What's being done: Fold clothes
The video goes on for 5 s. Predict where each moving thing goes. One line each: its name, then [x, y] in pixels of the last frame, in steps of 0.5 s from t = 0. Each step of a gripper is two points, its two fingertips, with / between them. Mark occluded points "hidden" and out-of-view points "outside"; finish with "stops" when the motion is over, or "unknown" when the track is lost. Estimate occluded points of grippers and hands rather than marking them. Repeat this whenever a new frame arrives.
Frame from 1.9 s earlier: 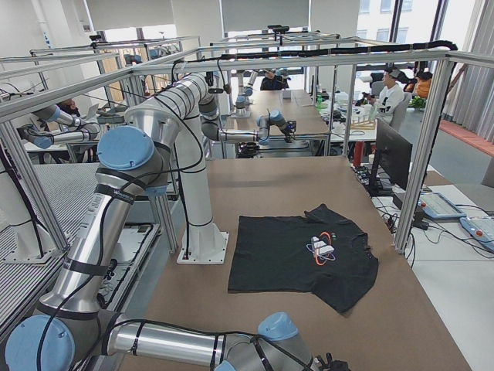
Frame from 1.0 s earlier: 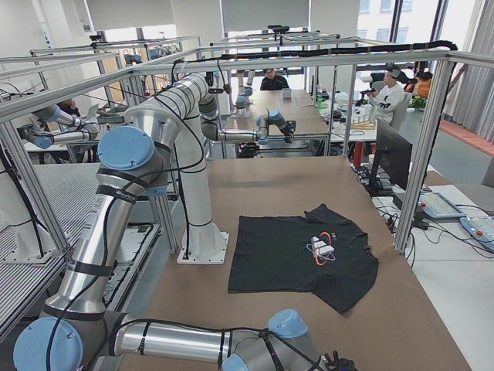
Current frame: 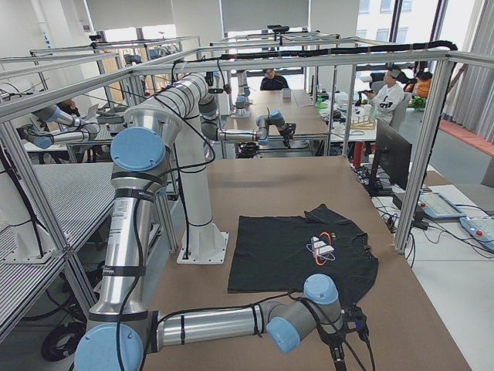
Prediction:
left gripper: [339, 369]/[345, 369] [334, 328]/[339, 327] [343, 319]/[349, 319] [353, 318]/[359, 318] [344, 318]/[350, 318] [338, 316]/[343, 316] [338, 308]/[343, 308] [335, 294]/[339, 294] [333, 280]/[336, 280] [330, 269]/[333, 268] [329, 266]/[332, 265]

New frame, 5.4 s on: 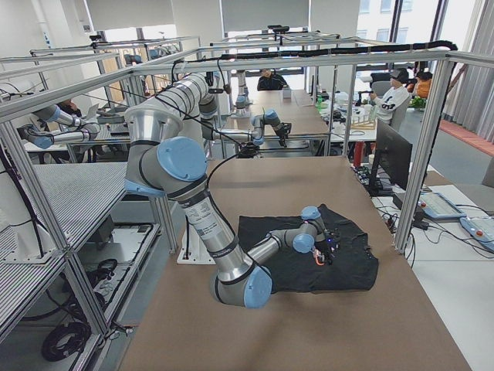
left gripper: [328, 264]/[331, 264] [328, 264]/[332, 262] [328, 264]/[333, 261] [326, 263]/[332, 260] [319, 262]/[325, 260] [312, 261]/[318, 261] [306, 261]/[313, 262] [306, 264]/[313, 264] stops
right gripper: [282, 147]/[286, 146] [283, 147]/[286, 147] [283, 148]/[287, 147] [286, 151]/[290, 150] [299, 168]/[303, 168] [312, 186]/[316, 185] [322, 200]/[325, 199] [323, 204]/[325, 203] [323, 204]/[325, 204] stops

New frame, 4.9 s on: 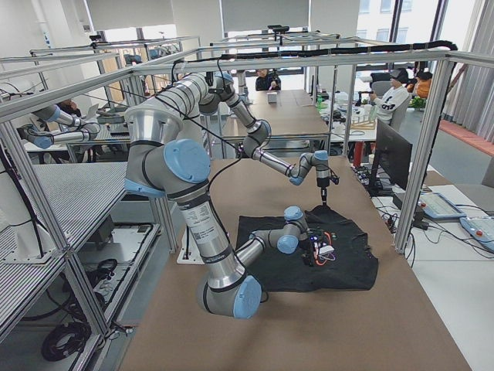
left gripper: [306, 265]/[313, 266] [306, 266]/[313, 267] [306, 267]/[313, 268] [304, 267]/[310, 269] [288, 268]/[294, 270] [272, 268]/[278, 270] [253, 269]/[259, 272] [232, 274]/[239, 277] [228, 282]/[235, 285] [223, 291]/[230, 294] [225, 288]/[230, 291]
right gripper: [323, 206]/[326, 206] [324, 213]/[326, 212] [324, 220]/[326, 219] [322, 225]/[324, 224] [304, 219]/[307, 219] [286, 214]/[290, 215] [272, 209]/[278, 211] [271, 208]/[277, 210] [270, 208]/[277, 210] [270, 208]/[276, 210] [266, 209]/[272, 211]

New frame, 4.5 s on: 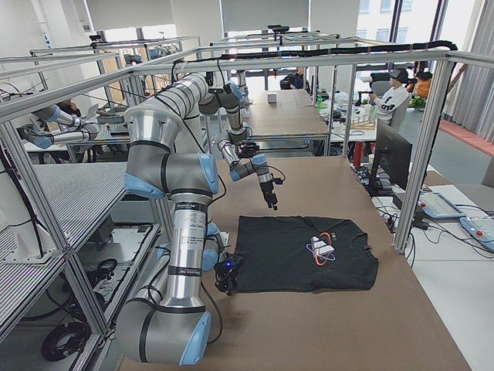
black printed T-shirt: [303, 254] [303, 254] [303, 254] [303, 254] [303, 254] [303, 254] [303, 254] [303, 253] [305, 253] [306, 252] [312, 251]
left gripper: [223, 291]/[230, 294] [225, 288]/[230, 290] [227, 285]/[231, 286] [228, 283]/[231, 284] [228, 283]/[231, 284] [227, 282]/[231, 283] [227, 281]/[230, 282] [230, 278]/[233, 279] [240, 271]/[244, 271] [251, 264]/[254, 264] [276, 259]/[279, 259]
right gripper: [270, 208]/[276, 210] [266, 209]/[272, 211] [261, 209]/[267, 211] [253, 211]/[258, 213] [243, 215]/[247, 216] [241, 214]/[245, 216] [240, 214]/[243, 215] [242, 211]/[244, 212] [250, 206]/[252, 206] [258, 200]/[261, 200] [272, 194]/[274, 194]

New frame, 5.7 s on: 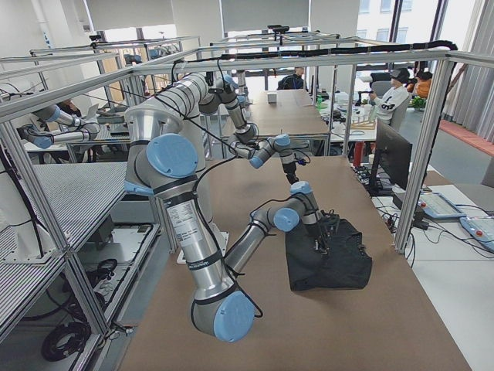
left gripper: [323, 254]/[326, 253] [337, 257]/[340, 255] [347, 261]/[351, 260] [356, 267]/[360, 266] [357, 276]/[364, 274] [336, 281]/[343, 280] [316, 285]/[322, 287] [305, 290]/[311, 292] [302, 294]/[308, 296] [299, 295]/[304, 296] [292, 292]/[295, 292]
right gripper: [295, 185]/[298, 185] [297, 188]/[301, 187] [311, 194]/[314, 193] [325, 200]/[328, 200] [330, 203]/[334, 205] [329, 203]/[334, 205] [329, 203]/[335, 205] [328, 204]/[335, 206] stops

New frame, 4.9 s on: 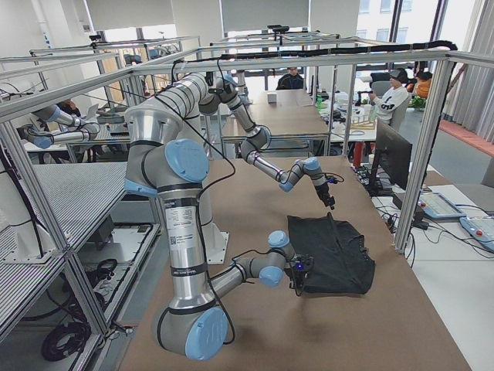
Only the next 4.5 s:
black printed T-shirt: [331, 255] [311, 259] [291, 263] [273, 266] stops
left gripper: [296, 294]/[299, 294] [276, 284]/[280, 284] [256, 274]/[260, 275] [239, 265]/[243, 266] stops
right gripper: [326, 206]/[333, 209] [325, 206]/[332, 208] [324, 205]/[331, 207] [321, 205]/[328, 207] [301, 210]/[308, 212] [286, 215]/[292, 217] [283, 218]/[288, 219] [280, 220]/[285, 221] [282, 220]/[284, 220] [285, 216]/[287, 216]

